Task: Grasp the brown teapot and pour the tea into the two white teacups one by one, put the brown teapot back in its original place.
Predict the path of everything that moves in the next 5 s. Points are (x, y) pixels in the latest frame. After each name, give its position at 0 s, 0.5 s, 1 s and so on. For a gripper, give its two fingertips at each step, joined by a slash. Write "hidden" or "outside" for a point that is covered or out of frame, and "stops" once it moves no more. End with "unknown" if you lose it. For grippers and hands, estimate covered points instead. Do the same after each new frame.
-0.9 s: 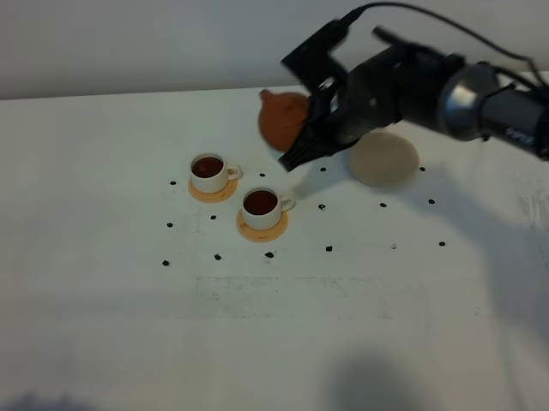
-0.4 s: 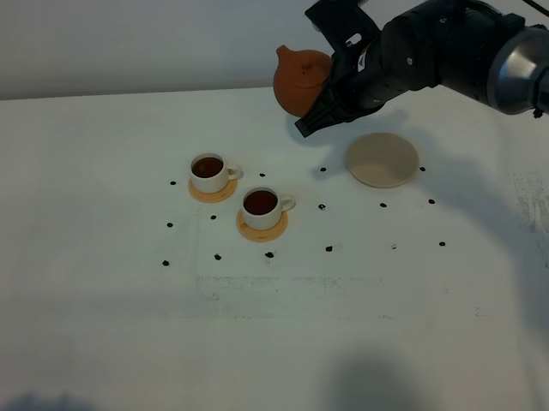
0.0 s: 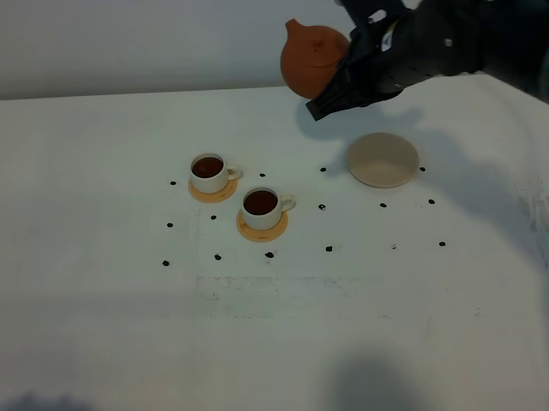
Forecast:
brown teapot: (314, 62) (353, 103) (391, 145) (386, 150) stops
black robot gripper: (333, 86)/(345, 78) (367, 127)/(380, 121) (401, 169)/(415, 164) (395, 171)/(408, 166) (395, 173)/(409, 167) (395, 173)/(409, 168) (389, 171)/(412, 165) (382, 159)/(419, 152) (385, 146)/(423, 140) outside outside

